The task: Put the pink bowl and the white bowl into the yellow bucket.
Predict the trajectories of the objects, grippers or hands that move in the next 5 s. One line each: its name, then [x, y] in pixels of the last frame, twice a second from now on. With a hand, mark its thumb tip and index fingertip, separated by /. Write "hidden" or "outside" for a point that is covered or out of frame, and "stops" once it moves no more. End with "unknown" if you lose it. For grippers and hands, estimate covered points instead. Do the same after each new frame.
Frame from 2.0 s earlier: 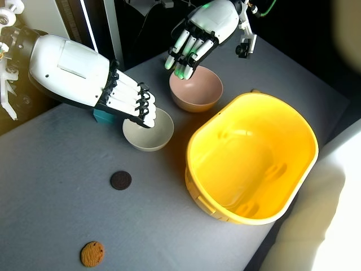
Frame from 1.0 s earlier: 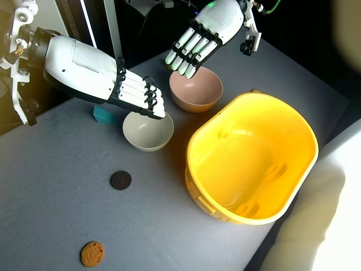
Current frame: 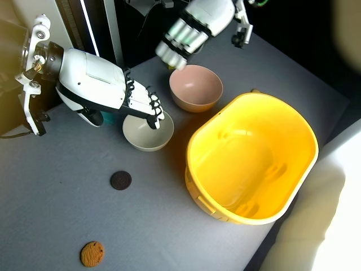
left robot hand: [99, 124]/[156, 127] [99, 128]/[153, 129] [102, 130]/[155, 132] [105, 130]/[152, 132] [108, 133]/[155, 135] [111, 137]/[156, 140] [116, 137]/[158, 139] [117, 138]/[158, 140] [117, 139]/[157, 140] [118, 139]/[156, 139] [118, 138]/[154, 138]
right robot hand: [177, 33]/[159, 53] [178, 34]/[162, 53] [184, 37]/[168, 55] [189, 44]/[172, 64] [195, 52]/[178, 71] [199, 58]/[181, 79] [204, 64]/[184, 85] [207, 67]/[186, 88] stops

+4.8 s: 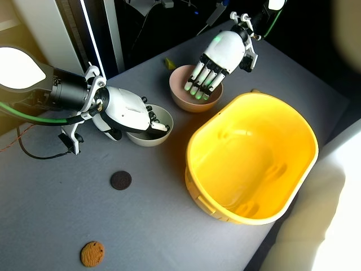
white bowl: [148, 125] [148, 126] [148, 126] [148, 126] [151, 124] [151, 124] [152, 124] [157, 123] [162, 134] [169, 133] [174, 122]
pink bowl: [196, 89] [198, 88] [199, 88] [200, 88] [203, 87] [205, 86] [206, 85] [208, 78] [213, 73] [218, 71] [225, 69]
left robot hand: [118, 139]/[155, 138] [119, 136]/[152, 139] [119, 133]/[148, 139] [120, 130]/[144, 139] [123, 126]/[150, 133] [123, 124]/[152, 131] [124, 124]/[153, 131] [129, 125]/[159, 127] [134, 135]/[166, 133] [143, 138]/[173, 128] [148, 130]/[177, 116]
right robot hand: [208, 68]/[187, 89] [208, 68]/[189, 85] [208, 69]/[191, 81] [208, 69]/[193, 77] [212, 66]/[198, 71] [215, 63]/[200, 67] [216, 61]/[201, 63] [220, 54]/[205, 57] [225, 48]/[212, 53] [229, 45]/[215, 50] [233, 41]/[219, 47]

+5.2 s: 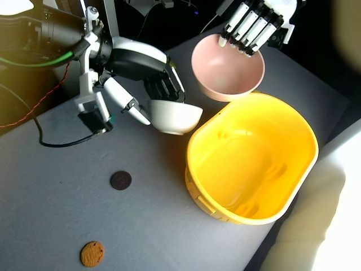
white bowl: [175, 116] [191, 102] [204, 97] [214, 103] [221, 122] [228, 150] [230, 159] [232, 158] [228, 170] [224, 185] [222, 186]
pink bowl: [228, 68] [245, 69] [264, 75] [275, 86] [273, 93] [258, 98] [255, 104] [258, 110] [253, 122] [245, 135] [256, 148]
left robot hand: [149, 124]/[178, 110] [167, 110]/[191, 91] [183, 110]/[208, 88] [196, 125]/[224, 98] [200, 142]/[231, 117] [200, 162]/[233, 143] [200, 169]/[235, 151] [202, 168]/[236, 150] [195, 169]/[239, 148] [187, 171]/[243, 146] [175, 164]/[252, 129]
right robot hand: [235, 40]/[222, 45] [248, 38]/[240, 48] [259, 43]/[254, 56] [264, 50]/[262, 62] [261, 57]/[261, 69] [256, 61]/[252, 75] [254, 67]/[249, 81] [254, 74]/[252, 86] [249, 75]/[251, 91] [242, 75]/[249, 96] [228, 61]/[243, 86]

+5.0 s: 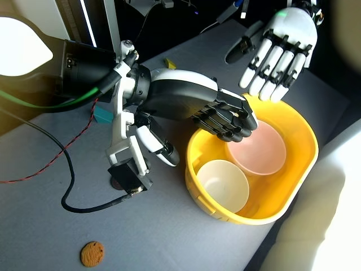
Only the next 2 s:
left robot hand: [175, 164]/[252, 129] [176, 146]/[258, 147] [177, 137]/[255, 151] [178, 131]/[249, 151] [178, 125]/[245, 151]
right robot hand: [228, 61]/[243, 86] [210, 37]/[213, 60] [202, 26]/[200, 50] [196, 18]/[191, 44] [191, 12]/[184, 39]

